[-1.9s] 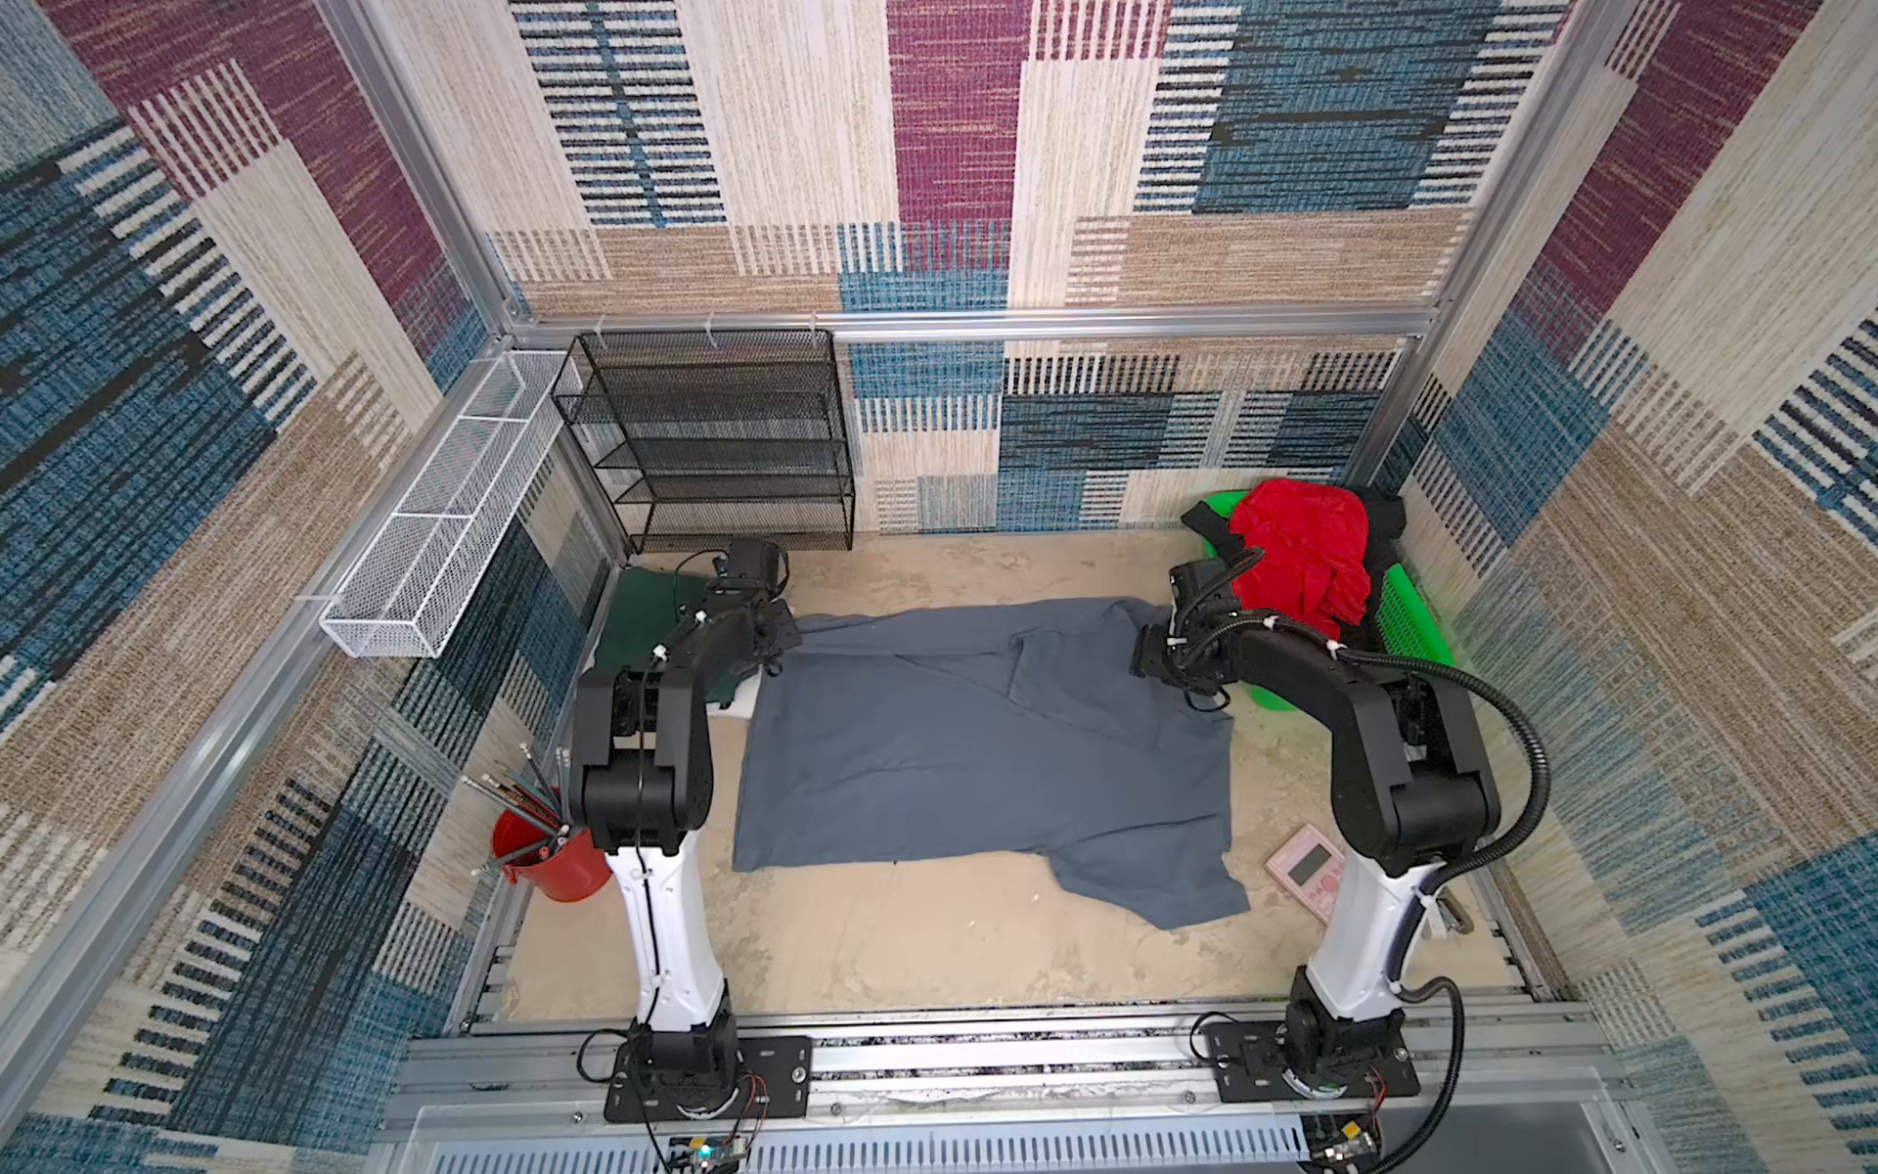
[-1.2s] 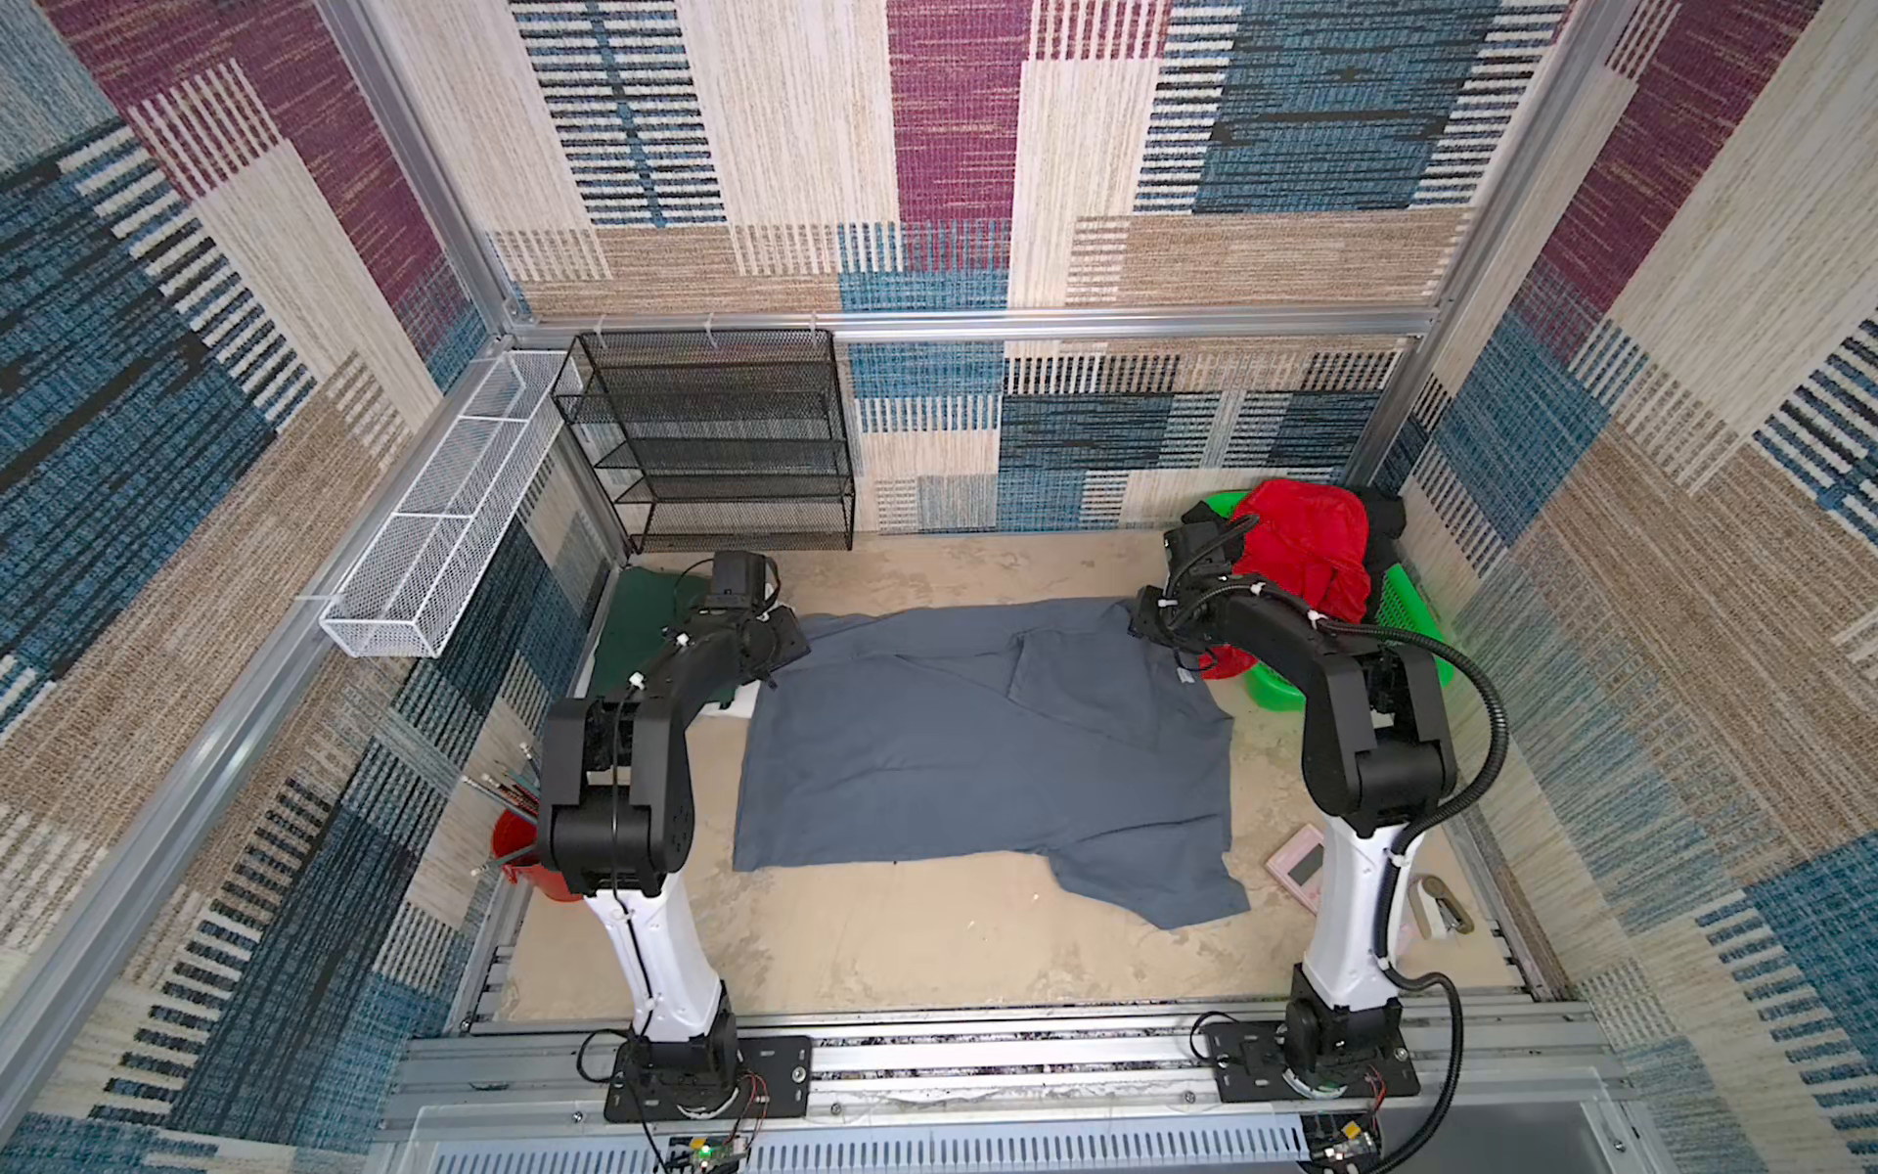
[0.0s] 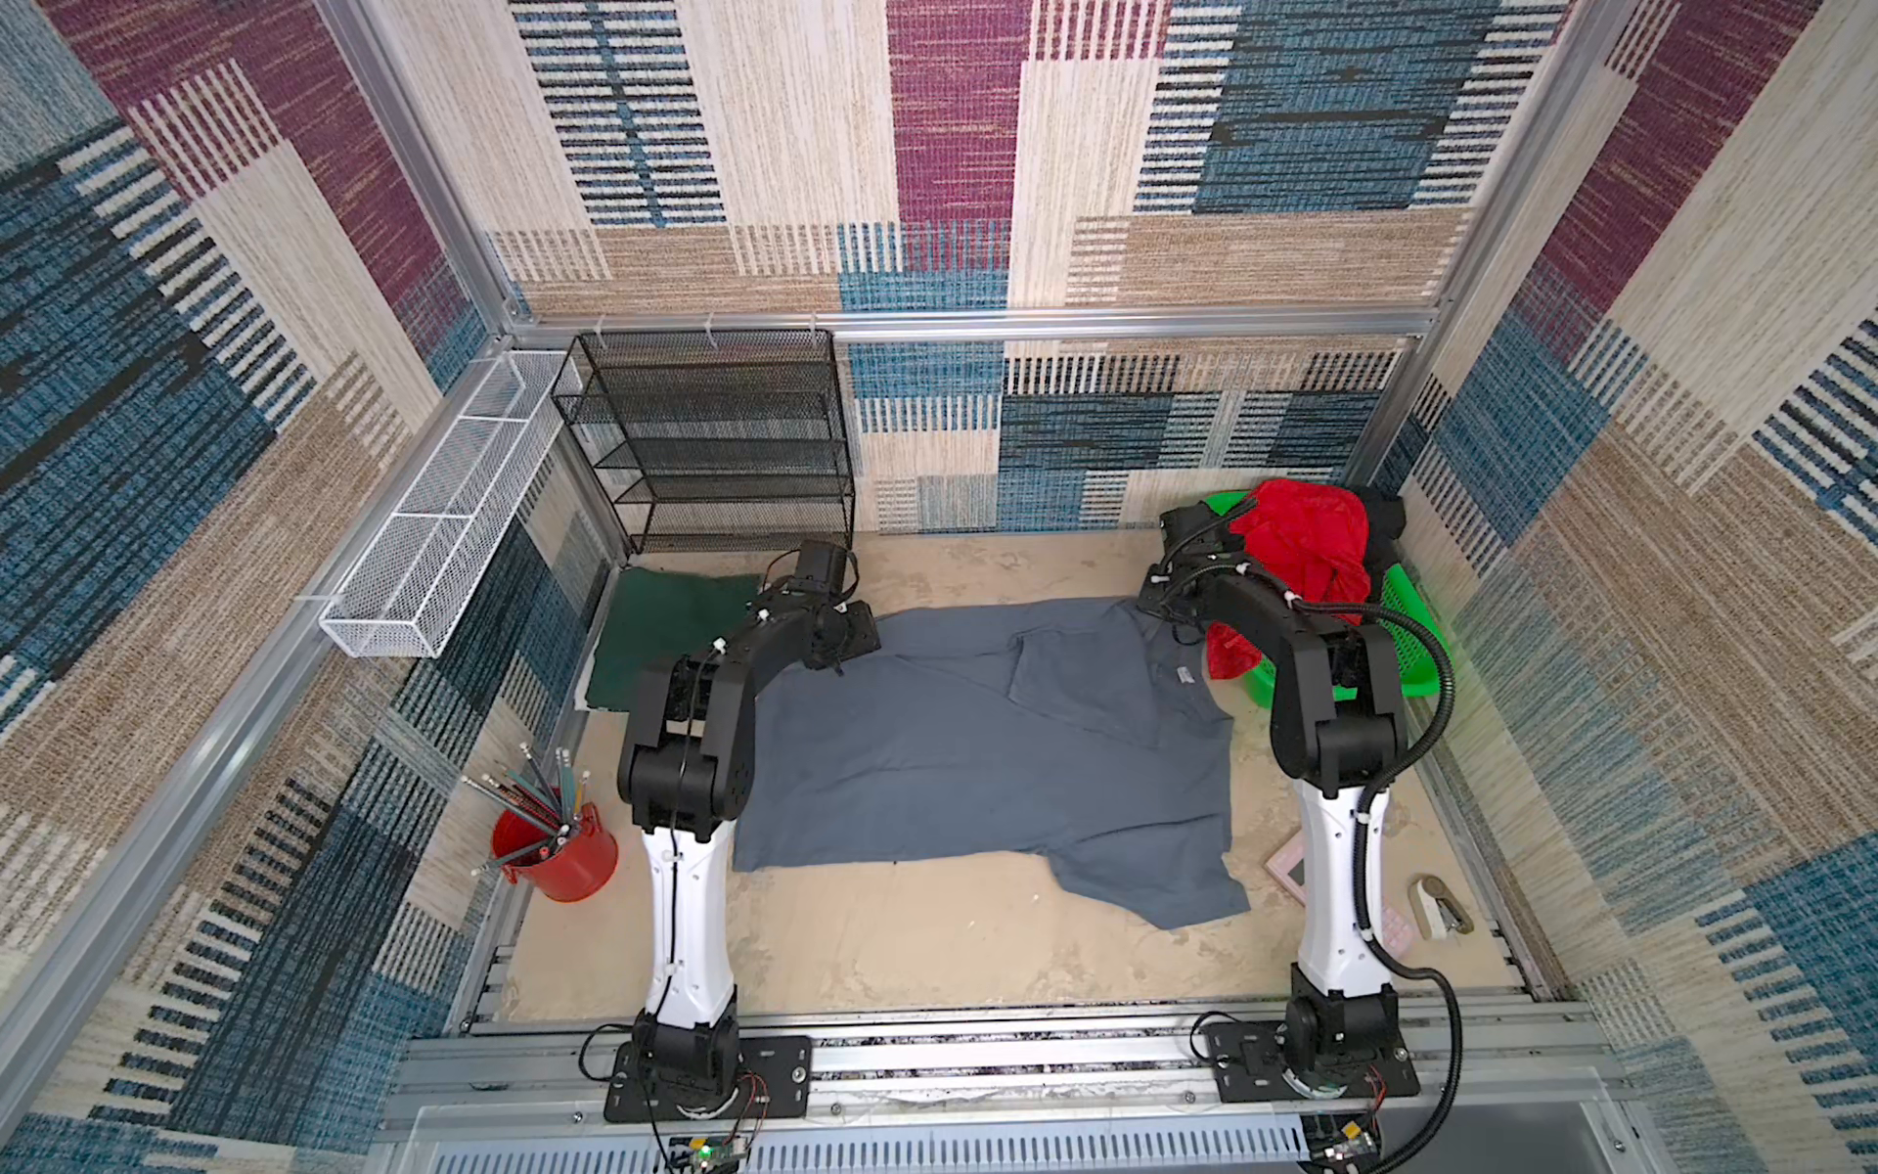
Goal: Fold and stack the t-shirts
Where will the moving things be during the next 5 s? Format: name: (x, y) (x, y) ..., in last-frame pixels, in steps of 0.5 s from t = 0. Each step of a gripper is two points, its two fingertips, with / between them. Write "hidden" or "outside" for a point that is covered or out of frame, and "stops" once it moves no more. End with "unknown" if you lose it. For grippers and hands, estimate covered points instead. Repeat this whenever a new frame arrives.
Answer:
left gripper: (869, 616)/(877, 646) (856, 619)/(862, 637) (857, 617)/(863, 638) (869, 609)/(877, 645) (843, 682)/(853, 715) (820, 748)/(833, 783) (812, 784)/(827, 822) (807, 805)/(822, 836) (801, 820)/(810, 836) stops
right gripper: (1147, 584)/(1141, 608) (1153, 574)/(1150, 592) (1152, 551)/(1144, 572) (1149, 536)/(1133, 569) (1173, 631)/(1152, 664) (1188, 724)/(1164, 758) (1188, 777)/(1161, 813) (1185, 793)/(1157, 832) (1178, 819)/(1156, 853) (1185, 828)/(1173, 849) (1191, 808)/(1184, 826)

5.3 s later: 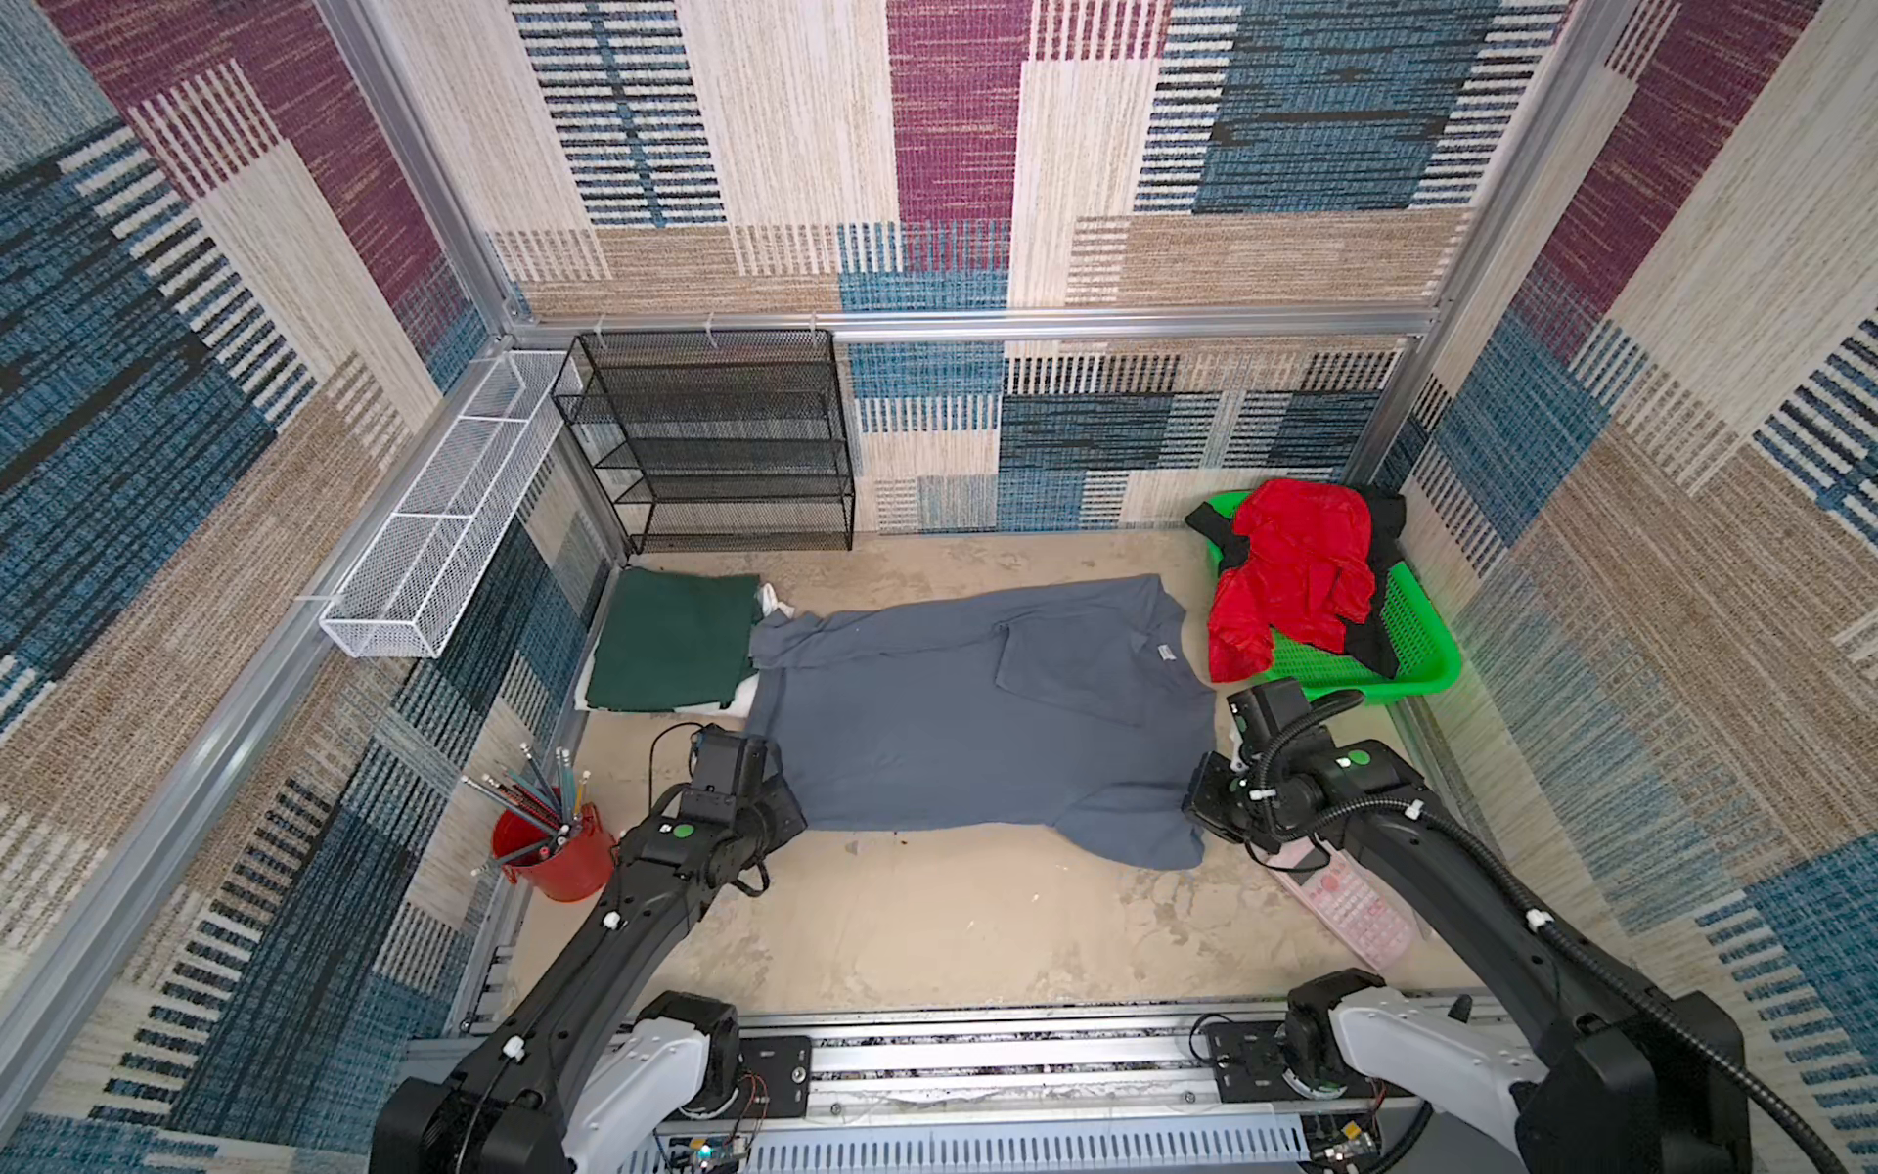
left gripper: (798, 810)/(807, 825) (804, 786)/(811, 801) (805, 769)/(811, 783) (799, 763)/(805, 778) (794, 749)/(800, 765) (788, 716)/(795, 740) (794, 702)/(804, 733) (810, 709)/(821, 741) stops
right gripper: (1191, 792)/(1185, 810) (1169, 716)/(1163, 734) (1150, 673)/(1144, 691) (1135, 660)/(1129, 678) (1127, 653)/(1121, 671) (1122, 648)/(1116, 668) (1109, 674)/(1101, 700) (1086, 706)/(1076, 739) (1080, 704)/(1074, 734) (1083, 707)/(1077, 734) (1075, 683)/(1072, 709)

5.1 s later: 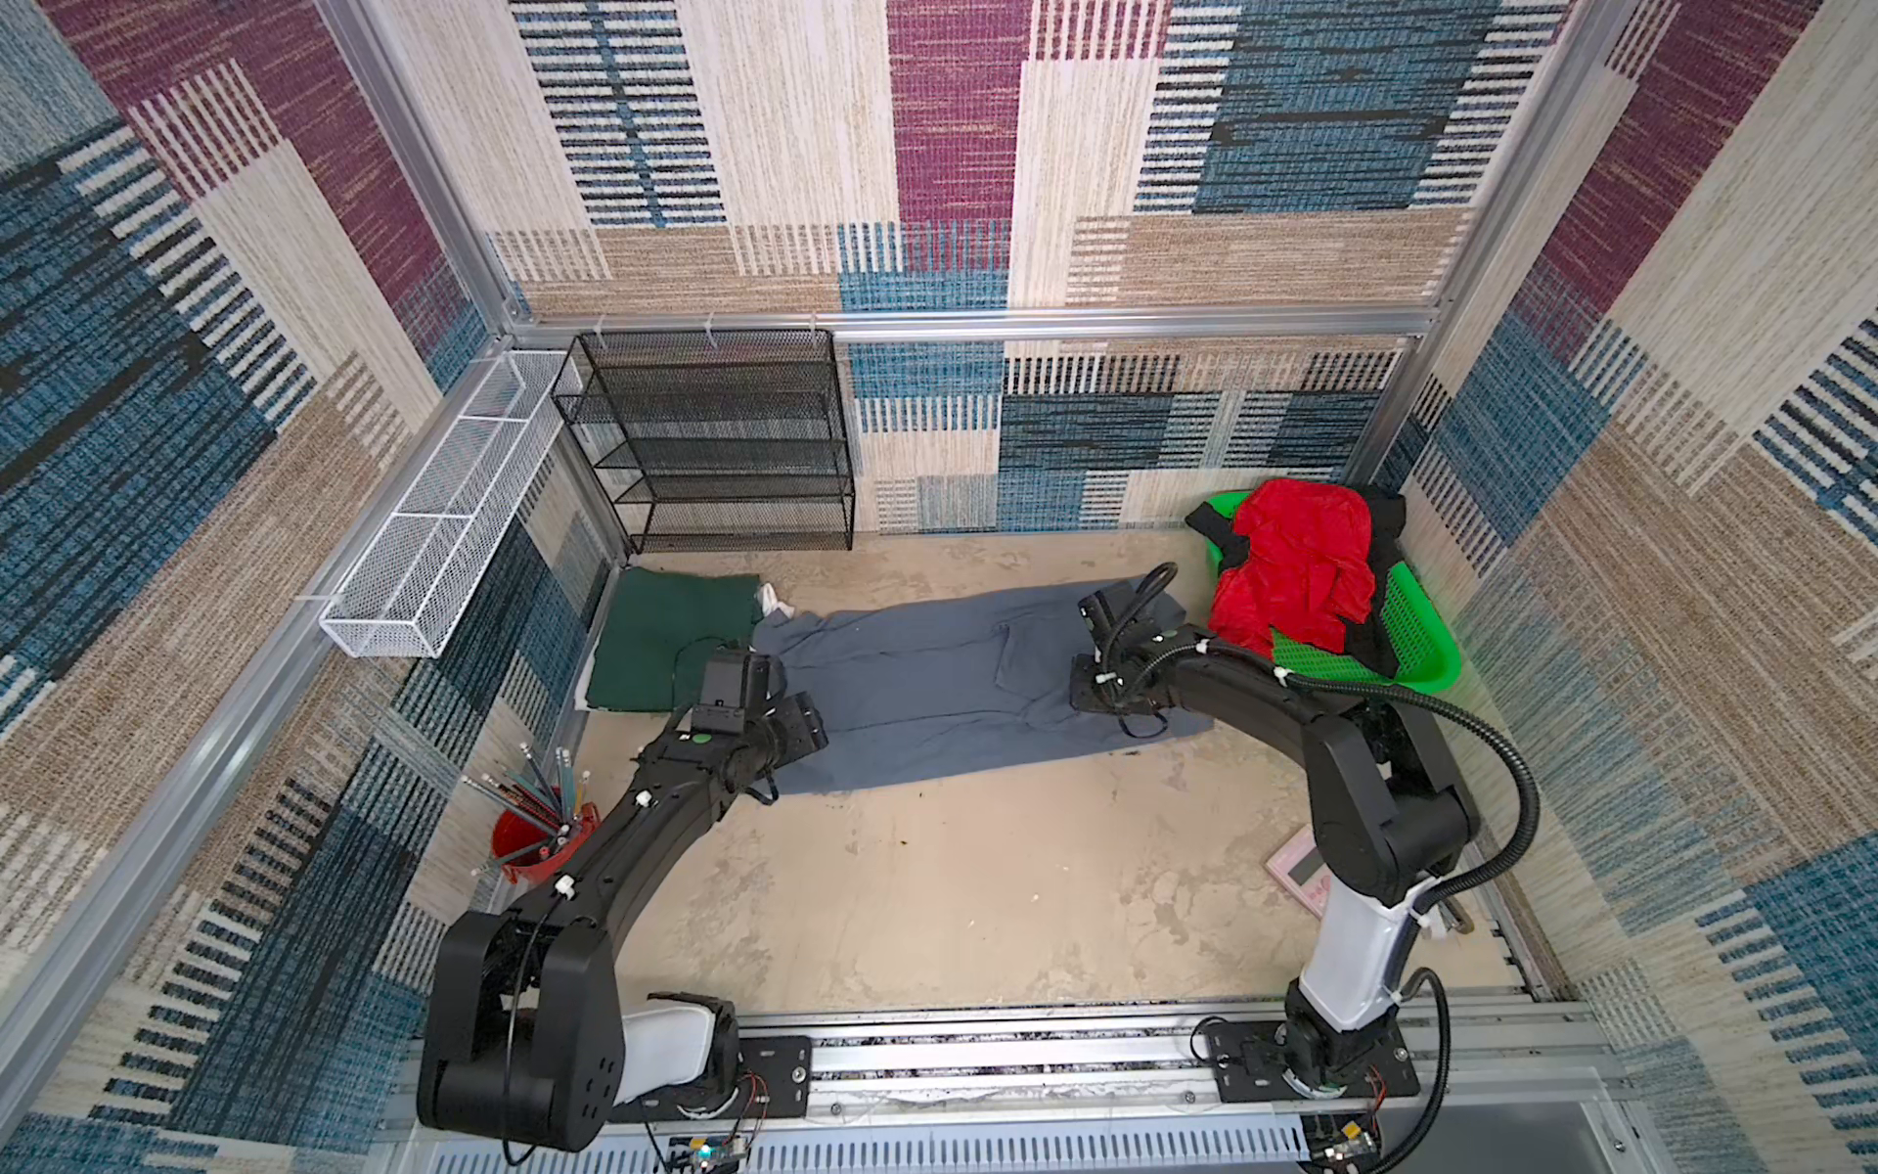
left gripper: (813, 710)/(825, 743) (879, 708)/(881, 743) (1016, 702)/(1016, 735) (1112, 726)/(1107, 758) (1107, 736)/(1101, 768) (1107, 736)/(1101, 763) (1111, 734)/(1105, 755) (1096, 714)/(1090, 732) (1065, 675)/(1060, 693) (1039, 649)/(1036, 666) (1029, 633)/(1027, 651)
right gripper: (1074, 678)/(1071, 704) (1092, 660)/(1089, 692) (1147, 654)/(1134, 689) (1167, 682)/(1147, 712) (1163, 689)/(1139, 716) (1159, 687)/(1136, 713) (1157, 687)/(1136, 711) (1156, 689)/(1136, 712) (1154, 693)/(1137, 715) (1134, 696)/(1122, 716) (1104, 692)/(1099, 713)

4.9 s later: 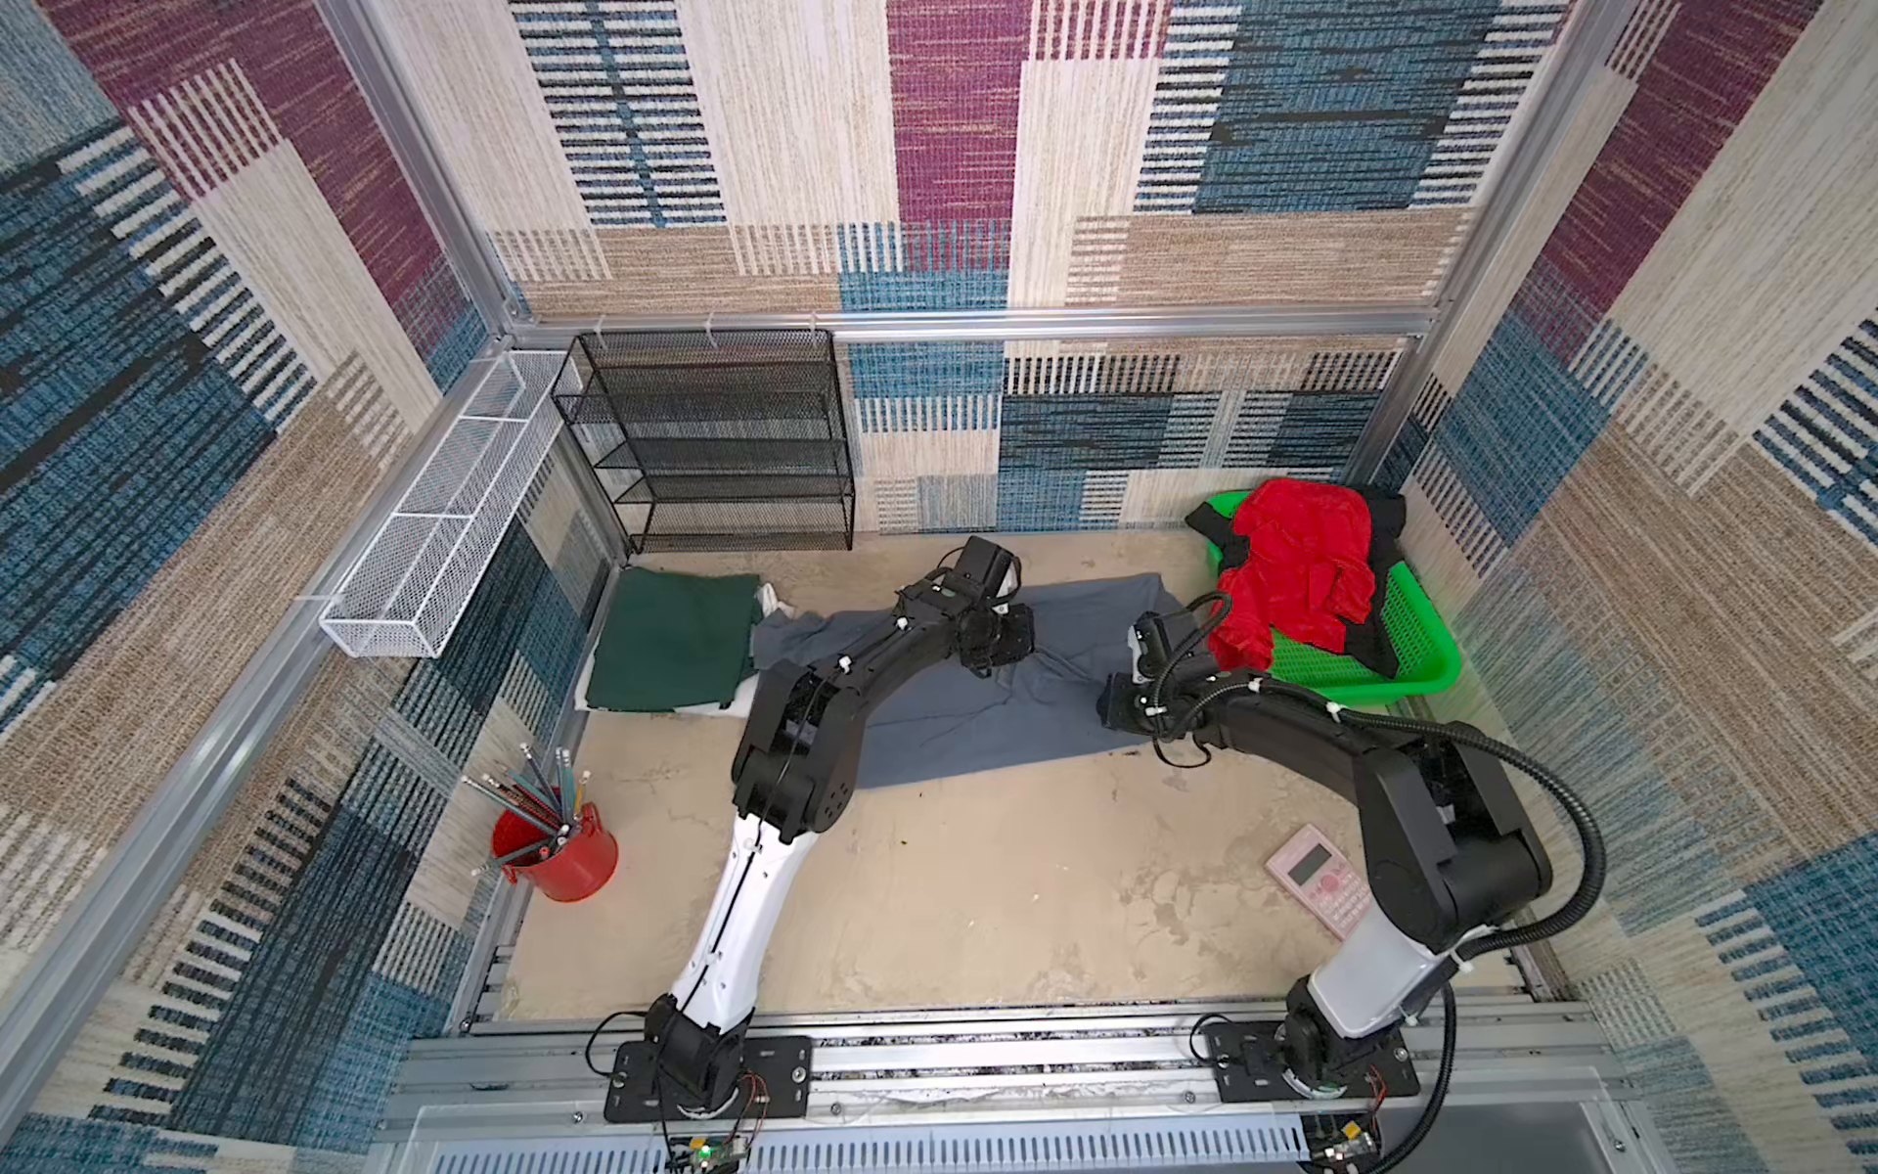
left gripper: (1030, 634)/(1027, 652) (1026, 628)/(1023, 646) (1023, 623)/(1020, 641) (1016, 612)/(1013, 630) (1014, 614)/(1011, 634) (1008, 615)/(1008, 637) (999, 602)/(1002, 631) (951, 641)/(951, 678) (881, 733)/(878, 753) (877, 738)/(874, 755) (904, 825)/(901, 847)
right gripper: (1106, 696)/(1100, 716) (1091, 669)/(1087, 689) (1088, 646)/(1085, 667) (1083, 620)/(1080, 640) (1076, 611)/(1074, 631) (1070, 601)/(1071, 621) (1074, 590)/(1074, 618) (1089, 616)/(1089, 647) (1076, 645)/(1076, 667) (1061, 618)/(1064, 639) (1052, 604)/(1057, 627)

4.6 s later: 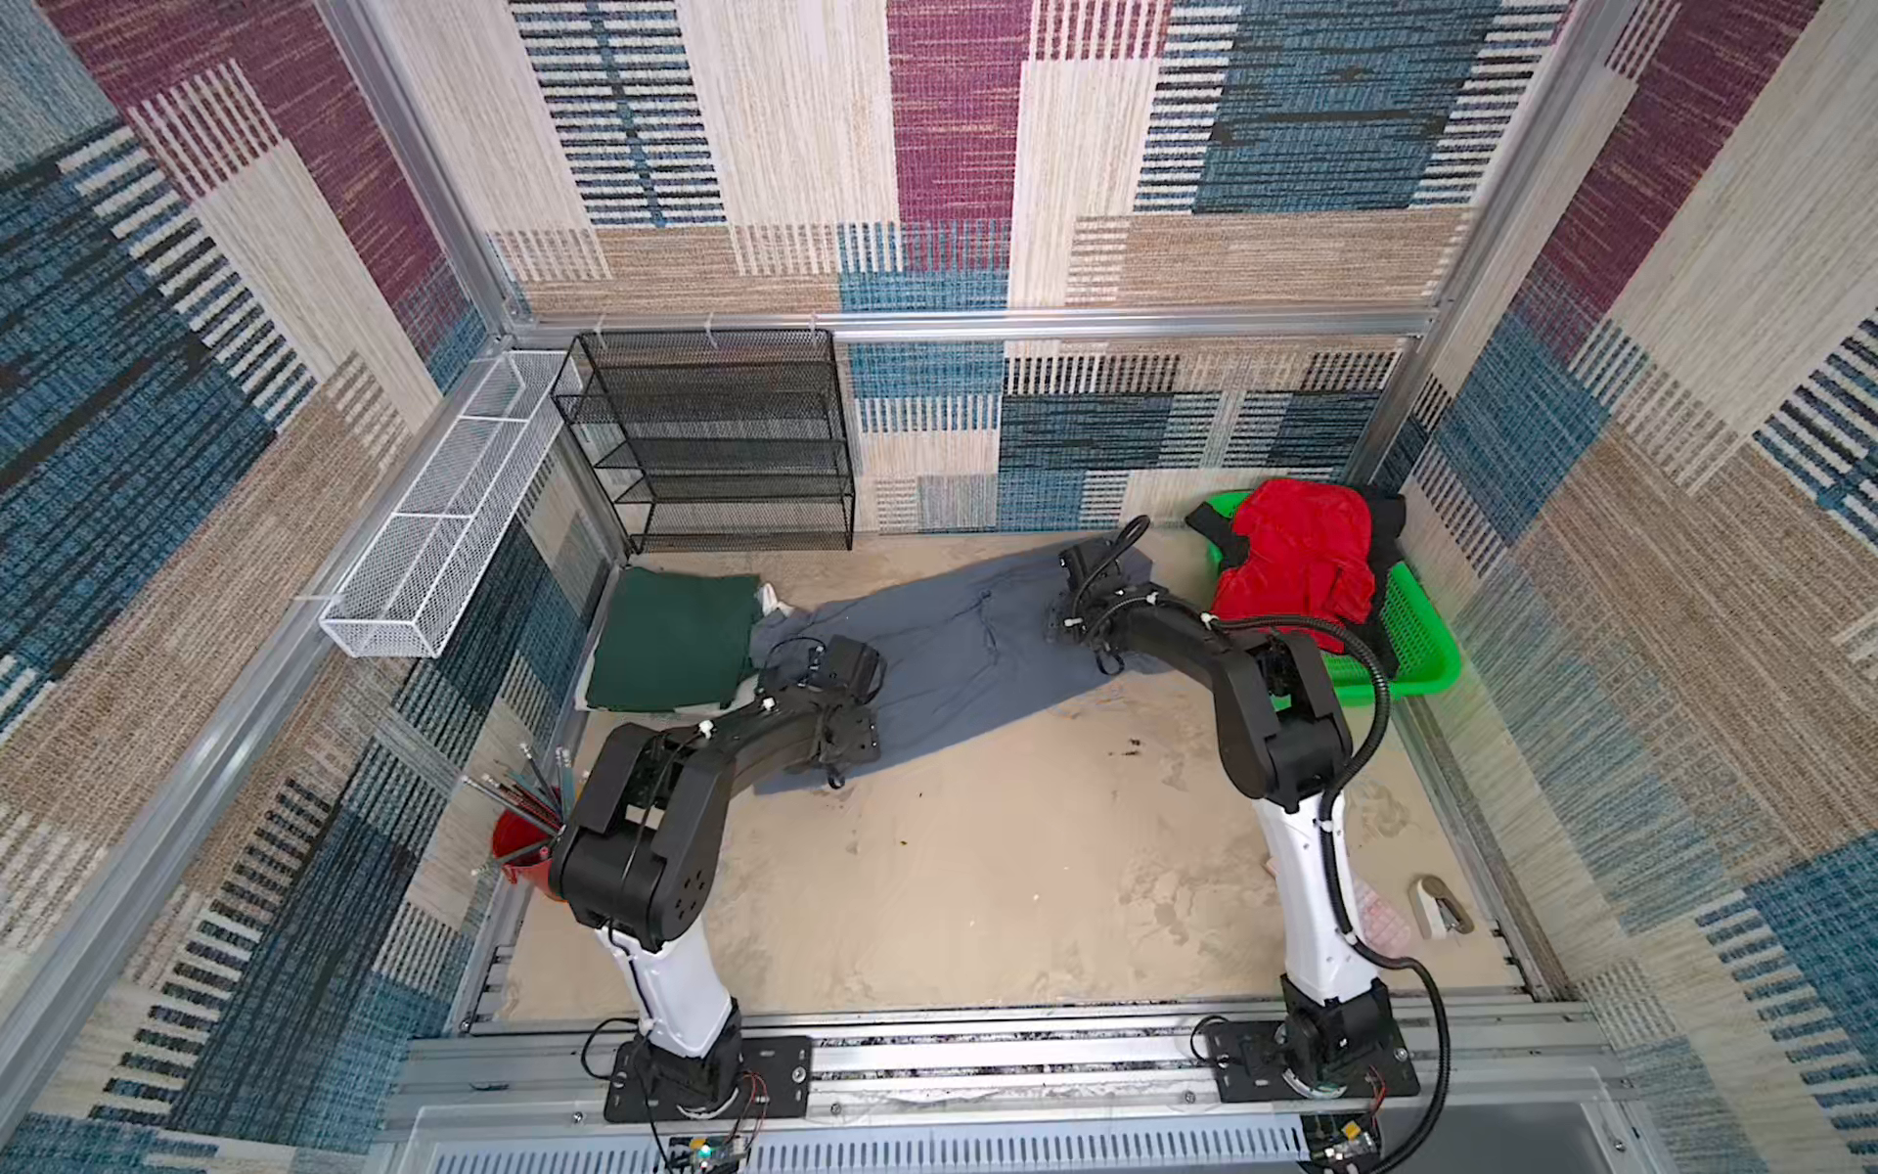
grey-blue t-shirt: (962, 660) (951, 688) (949, 691) (948, 693) (948, 693) (948, 693) (948, 693) (950, 708) (946, 735) (939, 761) (932, 775)
left gripper: (877, 737)/(874, 754) (908, 838)/(905, 861) (857, 791)/(861, 820) (805, 734)/(815, 769) (789, 698)/(790, 727) (788, 695)/(794, 718) (803, 691)/(807, 710) (798, 735)/(804, 750) (789, 790)/(795, 805) (784, 844)/(789, 860) (785, 845)/(796, 868)
right gripper: (1059, 613)/(1062, 634) (1051, 602)/(1057, 626) (1078, 612)/(1078, 642) (1105, 620)/(1098, 656) (1115, 607)/(1097, 642) (1112, 605)/(1095, 640) (1107, 609)/(1097, 637) (1106, 602)/(1100, 626) (1090, 579)/(1086, 602) (1067, 559)/(1061, 579) (1062, 553)/(1054, 576)

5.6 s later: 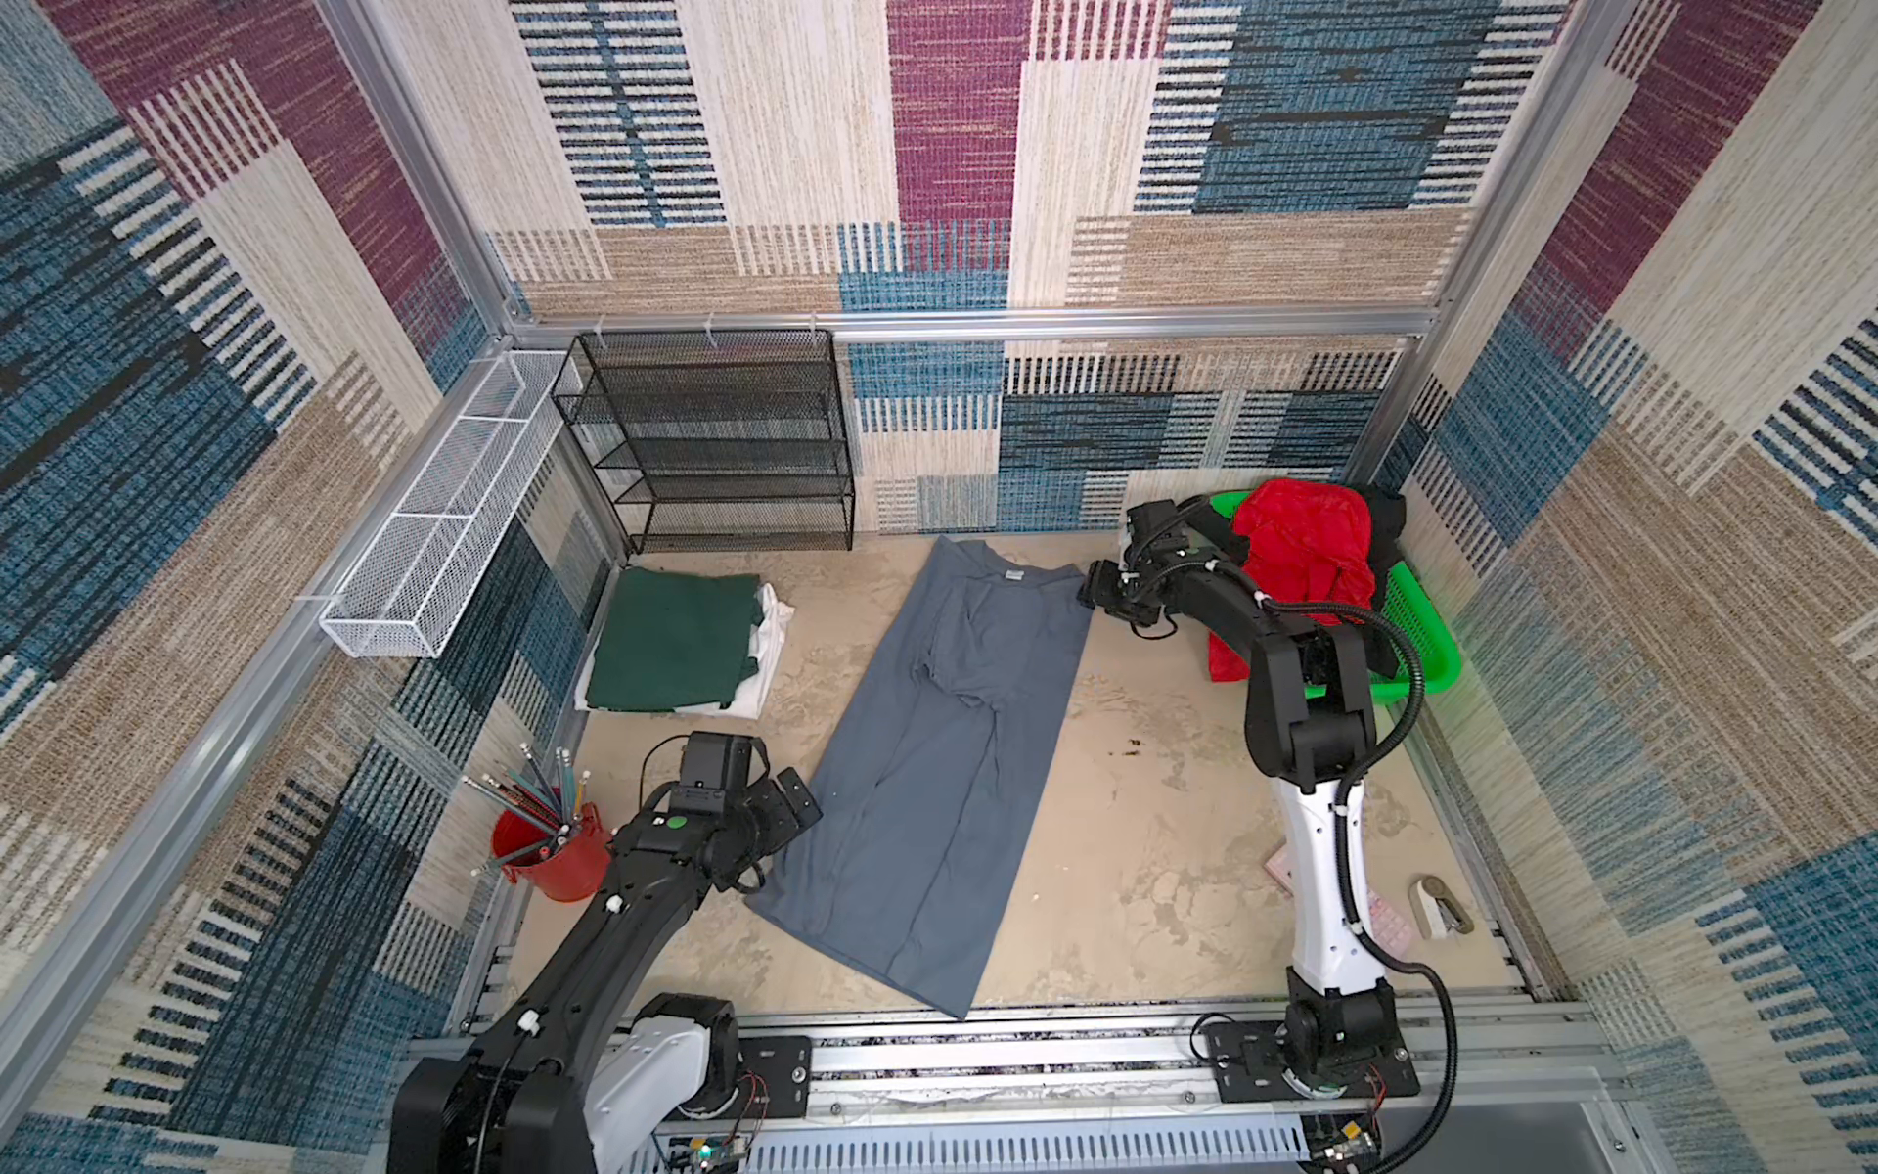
grey-blue t-shirt: (927, 775) (943, 762) (960, 750) (967, 746) (970, 745) (971, 745) (972, 744) (980, 743) (1022, 748) stops
left gripper: (792, 772)/(819, 813) (800, 755)/(820, 799) (817, 765)/(836, 807) (837, 796)/(857, 835) (843, 818)/(861, 854) (845, 834)/(860, 869) (853, 836)/(866, 868) (866, 838)/(877, 867) (872, 848)/(881, 880) (898, 875)/(904, 903) (913, 901)/(916, 925)
right gripper: (1092, 569)/(1077, 599) (1093, 561)/(1085, 586) (1092, 582)/(1083, 609) (1087, 639)/(1071, 673) (1057, 742)/(1043, 781) (1023, 850)/(1011, 893) (1023, 877)/(1014, 909) (1042, 887)/(1039, 910) (1125, 870)/(1118, 895) (1134, 883)/(1123, 915) (1153, 892)/(1147, 925)

